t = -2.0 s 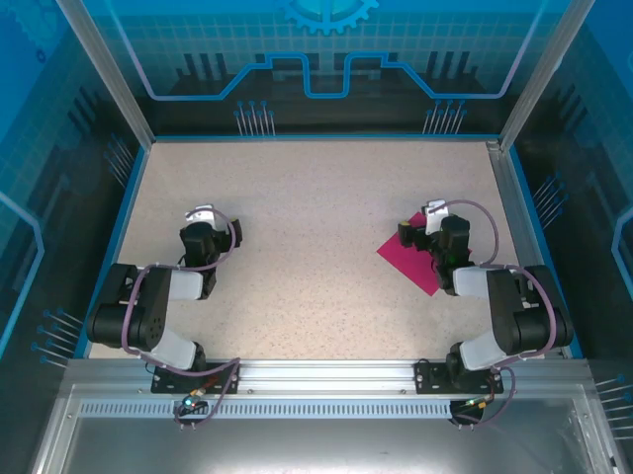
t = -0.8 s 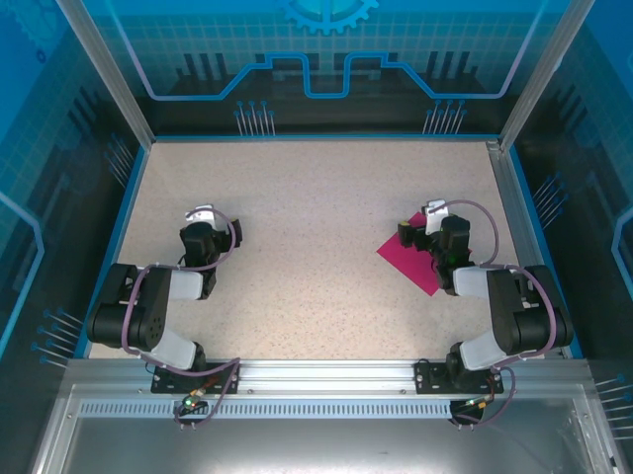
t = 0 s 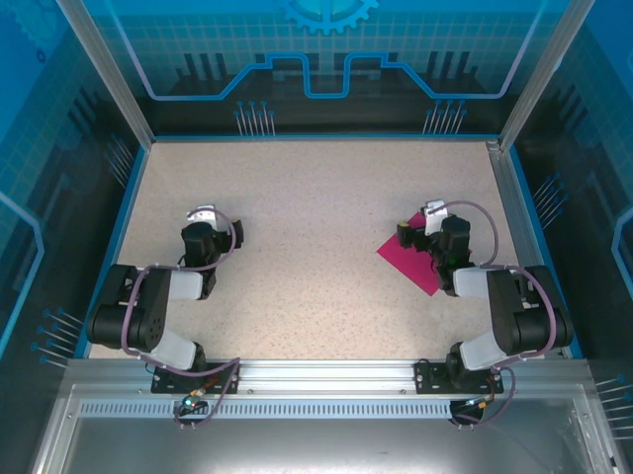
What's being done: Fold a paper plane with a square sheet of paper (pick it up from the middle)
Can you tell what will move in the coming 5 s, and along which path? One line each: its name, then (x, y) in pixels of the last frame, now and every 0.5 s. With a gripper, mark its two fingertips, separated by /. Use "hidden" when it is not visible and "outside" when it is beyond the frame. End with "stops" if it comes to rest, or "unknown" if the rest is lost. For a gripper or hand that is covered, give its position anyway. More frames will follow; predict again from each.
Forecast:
pink square sheet of paper: (424, 253) (424, 253) (424, 253) (424, 253) (424, 253) (404, 250) (376, 247) (364, 249) stops
robot's left gripper: (199, 226)/(232, 222) (184, 218)/(218, 208) (194, 235)/(220, 215) (237, 252)/(257, 237) (242, 256)/(264, 243) (250, 246)/(272, 234) (275, 258)/(298, 246) (268, 256)/(293, 244) (263, 266)/(288, 252) stops
robot's right gripper: (404, 223)/(436, 217) (410, 210)/(445, 204) (401, 223)/(429, 234) (391, 232)/(420, 244) (387, 232)/(415, 243) (363, 244)/(391, 249) (328, 250)/(357, 250) (325, 245)/(351, 258) (326, 240)/(350, 253) (324, 231)/(356, 235) (337, 238)/(371, 233)

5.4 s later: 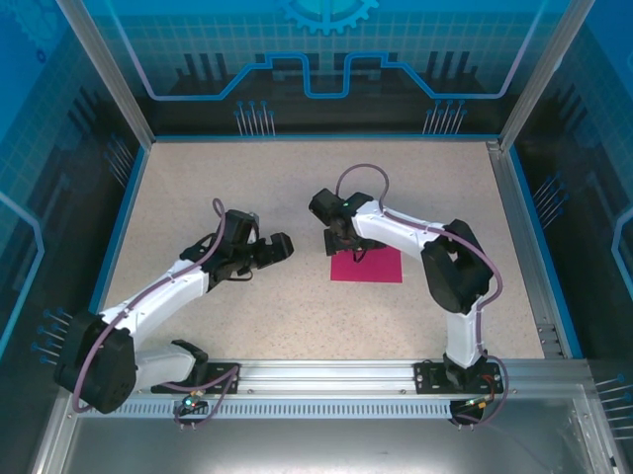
robot's left gripper: (259, 259)/(288, 247) (254, 254)/(283, 241) (286, 255)/(309, 247) (343, 246)/(358, 243) (342, 256)/(356, 253) stops
robot's right gripper: (341, 247)/(374, 242) (332, 246)/(366, 243) (364, 252)/(390, 257) (380, 237)/(402, 246) (384, 241)/(402, 250) (378, 241)/(395, 250) (368, 233)/(384, 244) (366, 212)/(381, 223) (370, 217)/(387, 227) (386, 224)/(404, 235) (376, 230)/(393, 239)

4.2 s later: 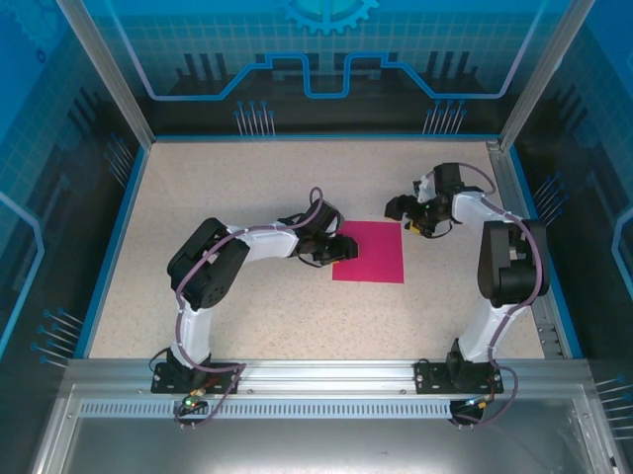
robot's right gripper: (385, 217)/(405, 227) (384, 228)/(402, 238) (369, 233)/(386, 242) (387, 230)/(406, 238) (372, 238)/(390, 245) (360, 223)/(375, 234) (349, 212)/(362, 225) (353, 218)/(365, 229) (366, 225)/(376, 235) (368, 226)/(379, 236) (374, 223)/(380, 227)

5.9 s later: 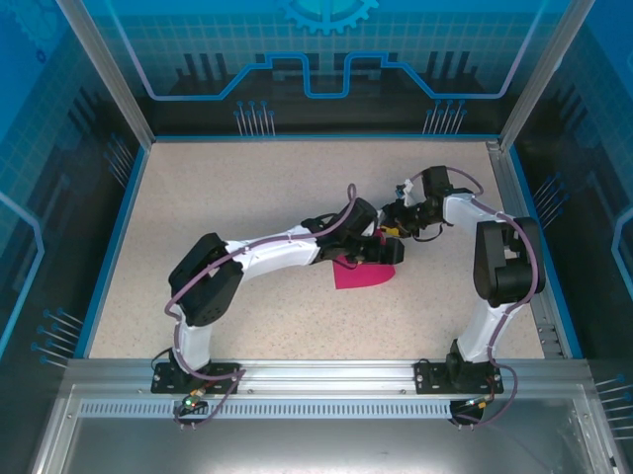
robot's left gripper: (373, 258)/(399, 258) (374, 263)/(397, 263) (376, 262)/(387, 262) (372, 263)/(392, 262) (379, 261)/(400, 260) (378, 260)/(391, 258) (380, 259)/(381, 259) (362, 266)/(362, 266) (352, 263)/(352, 263) (348, 261)/(352, 259) (342, 255)/(352, 251)
robot's right gripper: (373, 224)/(380, 229) (372, 226)/(379, 231) (372, 228)/(379, 233) (372, 227)/(379, 233) (371, 226)/(379, 232) (372, 226)/(379, 232) (372, 226)/(379, 232) (378, 220)/(387, 227) (372, 239)/(380, 246) (360, 250)/(368, 255) (358, 249)/(366, 254)

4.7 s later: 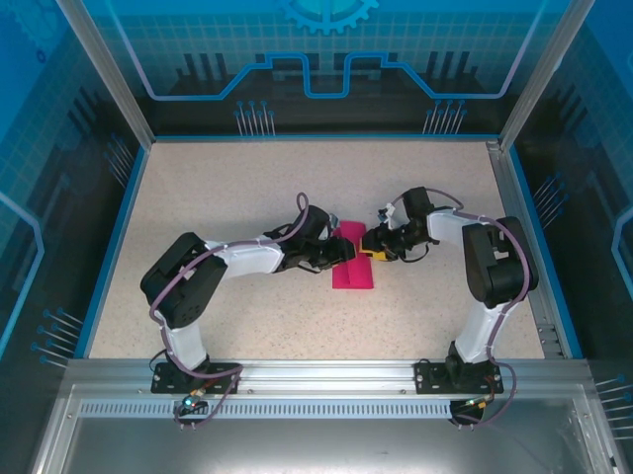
robot's left gripper: (345, 259)/(354, 255) (342, 254)/(352, 249) (342, 250)/(351, 246) (348, 247)/(348, 247) (337, 252)/(337, 251) (341, 245)/(342, 245) (337, 250)/(337, 250) stops
robot's right gripper: (359, 250)/(367, 255) (358, 249)/(366, 254) (358, 249)/(366, 254) (360, 249)/(369, 254) (370, 240)/(382, 245) (365, 243)/(375, 250) (359, 249)/(369, 255) (354, 250)/(363, 255) (353, 251)/(359, 255) (349, 246)/(353, 249) (350, 250)/(354, 253)

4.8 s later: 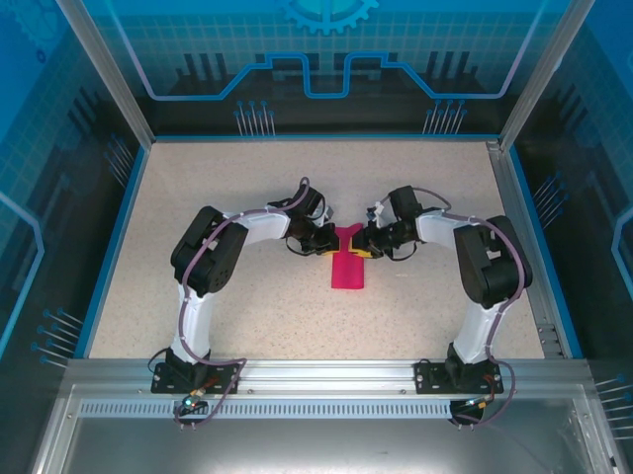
robot's right gripper: (349, 249)/(352, 251) (352, 251)/(356, 254) (354, 254)/(358, 257) (355, 258)/(359, 260) (356, 261)/(361, 263) (355, 270)/(360, 272) (354, 266)/(359, 268) (355, 278)/(360, 280) (356, 286)/(361, 288) (355, 270)/(360, 272) (352, 260)/(358, 263)

